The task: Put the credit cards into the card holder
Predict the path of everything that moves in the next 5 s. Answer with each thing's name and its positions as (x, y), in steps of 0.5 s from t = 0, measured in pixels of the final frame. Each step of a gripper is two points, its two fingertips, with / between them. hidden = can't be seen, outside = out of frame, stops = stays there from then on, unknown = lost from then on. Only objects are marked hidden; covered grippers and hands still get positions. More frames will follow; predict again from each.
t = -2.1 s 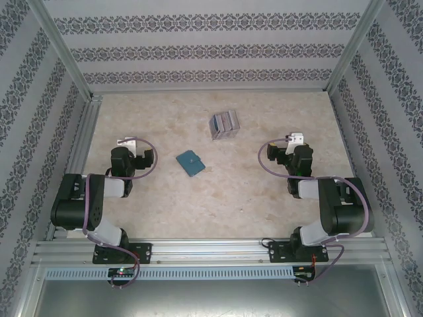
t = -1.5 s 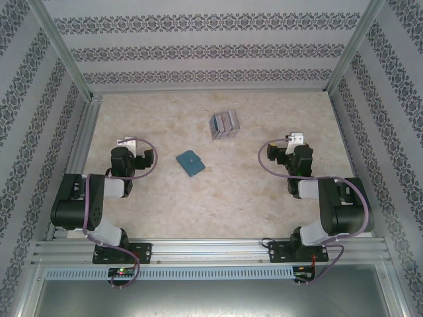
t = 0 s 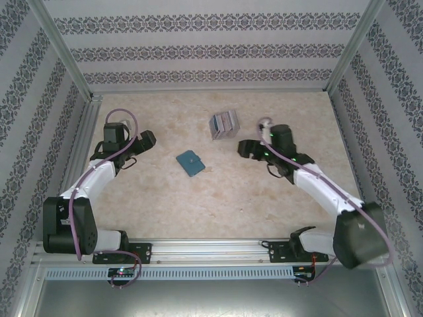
teal card holder: (190, 163) (191, 163) (191, 164) (192, 164) (194, 166) (197, 166) (201, 164) (203, 162) (202, 165) (206, 165) (209, 166)
robot's left gripper: (133, 147)/(152, 138) (144, 158)/(161, 147) (144, 159)/(161, 148) (145, 159)/(162, 147) (148, 159)/(165, 148) (167, 164)/(184, 155) (180, 158)/(195, 151) (185, 161)/(199, 154) (191, 161)/(200, 157) (195, 160)/(197, 159) (197, 159)/(197, 159)
robot's right gripper: (240, 146)/(256, 147) (191, 165)/(200, 161) (187, 162)/(196, 158) (194, 161)/(194, 161) (198, 163)/(198, 163) (210, 164)/(210, 164) (211, 156)/(211, 156) (207, 152)/(208, 152) (205, 153)/(206, 153) (219, 159)/(220, 160) (233, 162)/(239, 164)

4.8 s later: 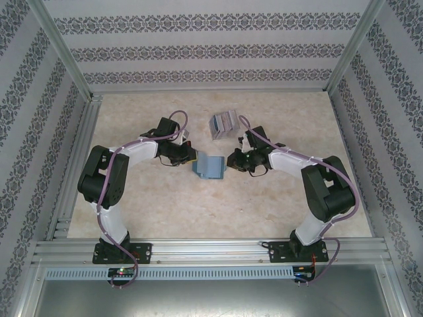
robot's left gripper: (197, 159)/(197, 159) (196, 161)/(196, 161) (196, 163)/(196, 163) (195, 165)/(196, 165) (194, 168)/(194, 168) (194, 169)/(195, 168) (190, 166)/(192, 165) (188, 173)/(189, 172) (194, 166)/(195, 165) (203, 159)/(205, 158) (195, 157)/(199, 154)
robot's right gripper: (228, 165)/(230, 166) (235, 152)/(242, 153) (203, 168)/(207, 168) (210, 168)/(214, 168) stops

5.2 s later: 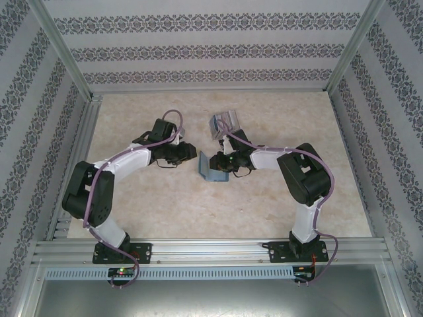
robot's left gripper: (191, 158)/(197, 156) (196, 163)/(200, 161) (201, 161)/(202, 161) (203, 159)/(203, 159) (197, 150)/(197, 150) (196, 160)/(196, 160) (198, 157)/(198, 157) stops
robot's right gripper: (210, 167)/(214, 168) (210, 167)/(214, 168) (210, 167)/(214, 168) (211, 166)/(215, 168) (227, 159)/(231, 162) (237, 139)/(244, 142) (234, 115)/(242, 117) (225, 113)/(234, 115) stops

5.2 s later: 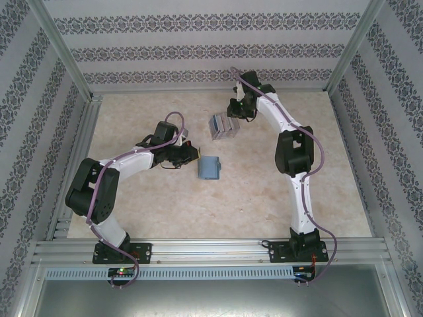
white credit card with black stripe: (234, 120) (237, 117) (234, 121) (222, 137) (210, 153) (209, 156) (210, 157) (211, 155) (213, 152) (210, 163) (215, 173)
robot's left gripper: (199, 157)/(200, 157) (199, 159)/(199, 159) (187, 165)/(187, 165) (191, 166)/(191, 166) (201, 185)/(201, 185) (201, 180)/(211, 179) (199, 155)/(203, 154) (200, 181)/(202, 181) (196, 178)/(198, 177) (180, 152)/(181, 151) (192, 153)/(194, 152)
robot's right gripper: (230, 116)/(232, 116) (238, 111)/(239, 111) (233, 119)/(233, 119) (212, 170)/(212, 170) (212, 155)/(213, 155) (212, 154)/(212, 154) (213, 155)/(213, 155) (216, 153)/(216, 153) (217, 149)/(217, 149) (207, 156)/(208, 156) (216, 179)/(217, 179)

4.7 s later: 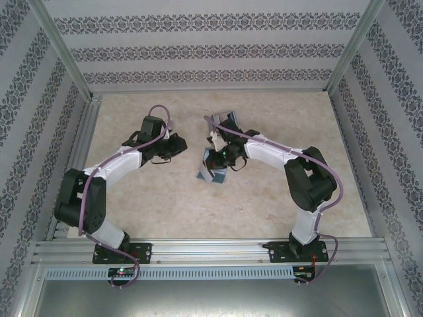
white credit card with black stripe: (208, 172) (221, 174) (234, 177) (240, 175) (232, 163) (217, 155) (214, 157) (212, 159) (211, 161) (210, 164) (209, 166)
robot's left gripper: (186, 147)/(187, 147) (199, 157)/(201, 156) (213, 146)/(217, 145) (212, 158)/(214, 157) (206, 164)/(207, 164) (205, 165)/(206, 164) (203, 166)/(204, 165) (202, 166)/(203, 166) (200, 167)/(202, 166) (188, 167)/(191, 166) (189, 167)/(190, 166)
robot's right gripper: (208, 168)/(208, 168) (223, 178)/(224, 178) (239, 174)/(239, 174) (242, 170)/(242, 171) (234, 159)/(234, 159) (219, 151)/(219, 151) (217, 152)/(217, 152) (216, 156)/(217, 157) (212, 158)/(213, 158) (213, 161)/(214, 161) (212, 164)/(212, 164)

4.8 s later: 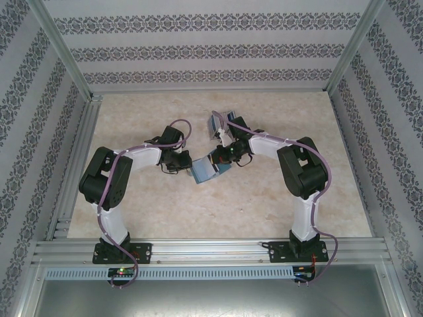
white credit card with black stripe: (210, 165) (207, 168) (206, 170) (206, 169) (205, 169) (204, 170) (204, 170) (204, 169) (202, 162) stops
robot's left gripper: (189, 167)/(190, 166) (189, 167)/(190, 167) (190, 167)/(191, 166) (190, 167)/(192, 166) (190, 166)/(192, 165) (190, 156)/(197, 154) (185, 168)/(195, 165) (191, 171)/(191, 171) (192, 156)/(192, 156) stops
robot's right gripper: (212, 163)/(212, 163) (208, 165)/(209, 165) (212, 164)/(218, 163) (214, 167)/(215, 167) (213, 168)/(215, 168) (212, 168)/(214, 168) (212, 168)/(214, 168) (212, 168)/(213, 168) (214, 162)/(217, 162) (203, 163)/(211, 163) (198, 167)/(208, 168)

